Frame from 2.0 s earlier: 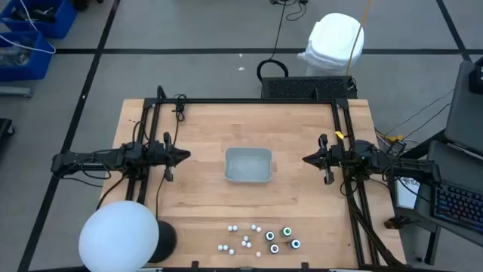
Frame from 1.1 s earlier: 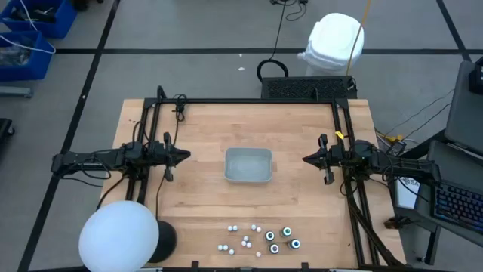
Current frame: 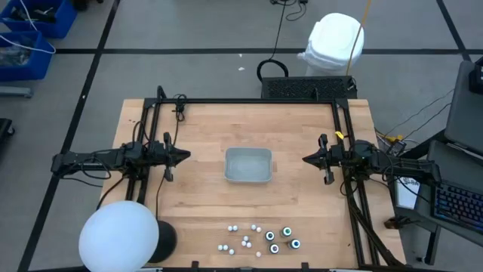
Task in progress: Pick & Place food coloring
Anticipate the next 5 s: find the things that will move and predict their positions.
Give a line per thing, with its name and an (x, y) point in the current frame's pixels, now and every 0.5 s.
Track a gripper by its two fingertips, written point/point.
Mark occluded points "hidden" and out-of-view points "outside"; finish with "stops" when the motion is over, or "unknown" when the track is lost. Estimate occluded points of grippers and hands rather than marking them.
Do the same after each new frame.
robot's right gripper: (302, 162)/(302, 162) (302, 162)/(302, 162) (302, 162)/(302, 162) (302, 162)/(302, 162) (302, 162)/(302, 162) (302, 161)/(302, 161) (303, 160)/(303, 160) (308, 160)/(308, 160) (307, 179)/(307, 179) (311, 219)/(311, 219) (306, 241)/(304, 232)

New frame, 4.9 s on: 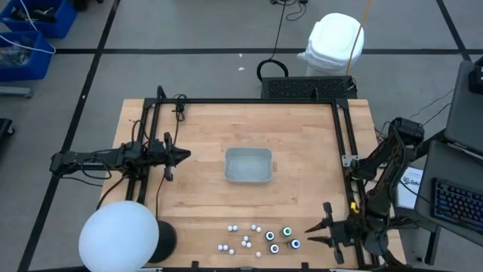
blue food coloring bottle: (294, 244) (294, 244) (294, 244) (294, 244) (294, 244) (294, 244) (294, 244) (300, 249) (306, 234) (292, 195) (275, 173)
robot's right gripper: (307, 239)/(306, 233) (309, 251)/(304, 236) (303, 250)/(299, 235) (300, 251)/(296, 237) (296, 253)/(292, 238) (295, 252)/(291, 238) (294, 248)/(292, 242) (301, 255)/(298, 248) (309, 238)/(306, 231) (298, 184)/(298, 177) (272, 173)/(272, 167)

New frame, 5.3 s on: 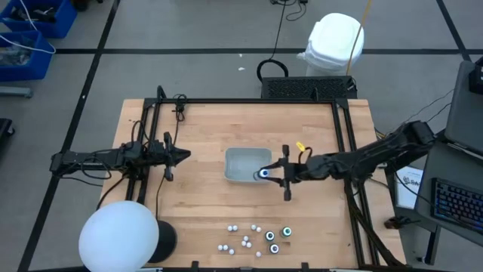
blue food coloring bottle: (262, 175) (249, 165) (237, 156) (234, 154) (234, 155) (229, 158) stops
robot's right gripper: (261, 175)/(261, 169) (248, 166)/(249, 160) (232, 156)/(233, 150) (231, 154)/(233, 149) (232, 155)/(233, 150) (226, 157)/(228, 152) (227, 157)/(229, 151) (228, 157)/(229, 151) (226, 158)/(229, 149) (231, 156)/(233, 144) (276, 159)/(276, 153)

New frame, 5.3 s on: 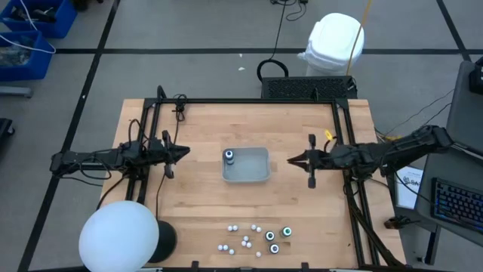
robot's left gripper: (191, 149)/(192, 150) (191, 146)/(191, 148) (191, 152)/(191, 154) (201, 156)/(201, 158) (209, 157)/(209, 159) stops
robot's right gripper: (288, 160)/(288, 160) (290, 155)/(290, 155) (290, 159)/(290, 159) (290, 154)/(290, 154) (290, 156)/(290, 156) (289, 168)/(289, 168) (282, 192)/(282, 192) (289, 229)/(287, 224) (290, 240)/(282, 223) (287, 245)/(280, 227) (284, 236)/(279, 222)

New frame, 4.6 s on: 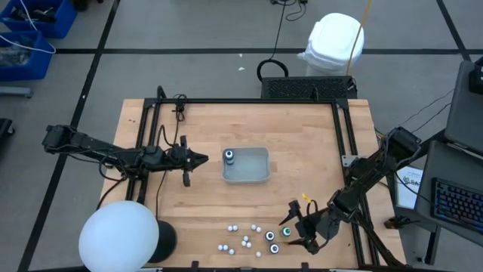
green food coloring bottle: (285, 232) (285, 230) (284, 230) (281, 207) (275, 179) (269, 178) (261, 168) (239, 168) (230, 168) stops
robot's right gripper: (287, 244)/(280, 227) (284, 235)/(280, 223) (283, 235)/(281, 229) (281, 213)/(279, 207) (272, 182)/(273, 176) (268, 179)/(268, 173) (259, 169)/(260, 163) (234, 168)/(235, 162) (226, 168)/(227, 162) stops

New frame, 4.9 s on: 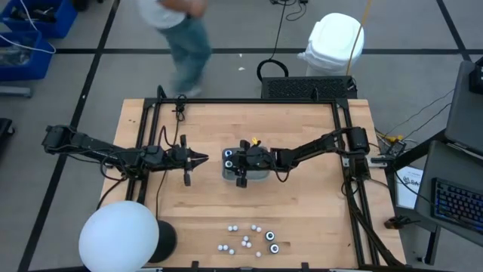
robot's left gripper: (210, 156)/(210, 158) (210, 156)/(210, 158) (210, 156)/(210, 158) (210, 156)/(210, 158) (210, 156)/(210, 159) (210, 157)/(210, 159) (209, 152)/(209, 154) (221, 154)/(221, 155) (263, 176)/(263, 178) (275, 218)/(269, 228) (273, 227)/(266, 239)
robot's right gripper: (225, 167)/(226, 162) (225, 167)/(226, 161) (224, 168)/(225, 160) (224, 169)/(225, 158) (235, 164)/(236, 152) (282, 168)/(282, 165) (292, 162)/(292, 162) (292, 155)/(292, 155) (291, 155)/(291, 155) (290, 164)/(290, 164) (290, 165)/(290, 165)

